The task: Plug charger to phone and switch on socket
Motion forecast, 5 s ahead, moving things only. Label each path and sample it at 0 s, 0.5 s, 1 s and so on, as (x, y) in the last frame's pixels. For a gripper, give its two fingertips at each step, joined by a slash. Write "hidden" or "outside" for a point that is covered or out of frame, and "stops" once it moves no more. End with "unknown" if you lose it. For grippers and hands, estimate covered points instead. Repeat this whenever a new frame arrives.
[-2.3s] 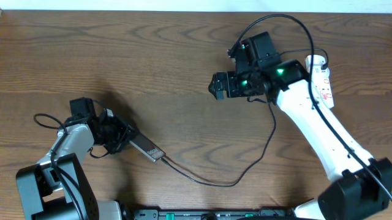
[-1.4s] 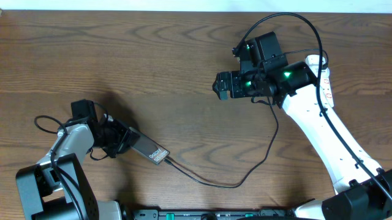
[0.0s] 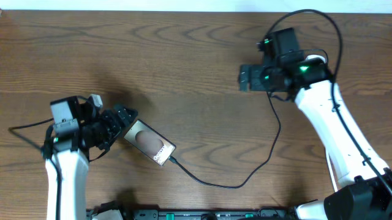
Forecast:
robot's right gripper: (242, 78)/(272, 80) (330, 59)/(360, 74) (334, 65)/(357, 69) (321, 74)/(340, 78) (308, 75)/(329, 77) (311, 74)/(333, 79) (305, 73)/(326, 78) (303, 73)/(325, 78) (305, 73)/(327, 78) stops

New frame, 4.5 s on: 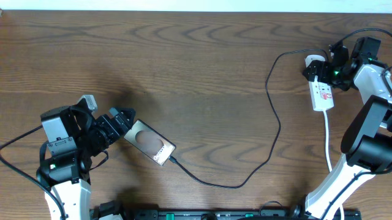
robot's right gripper: (304, 73)/(326, 79) (304, 74)/(326, 81) (302, 73)/(324, 79) (304, 73)/(324, 79) (303, 72)/(323, 78) (303, 72)/(323, 79) (304, 74)/(324, 82) (298, 75)/(318, 83) (302, 76)/(325, 86) (317, 69)/(346, 80) (318, 70)/(346, 81)

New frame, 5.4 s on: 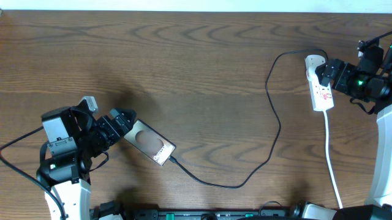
robot's left gripper: (117, 127)/(134, 112) (108, 141)/(130, 125) (100, 118)/(128, 115) (103, 125)/(132, 124) stops
robot's right gripper: (318, 70)/(346, 81) (318, 70)/(346, 81) (318, 70)/(346, 81) (318, 70)/(346, 81) (318, 70)/(346, 81) (318, 70)/(346, 81) (320, 81)/(350, 93) (337, 84)/(383, 89) (297, 99)/(336, 93) (276, 123)/(309, 116) (271, 129)/(302, 123)

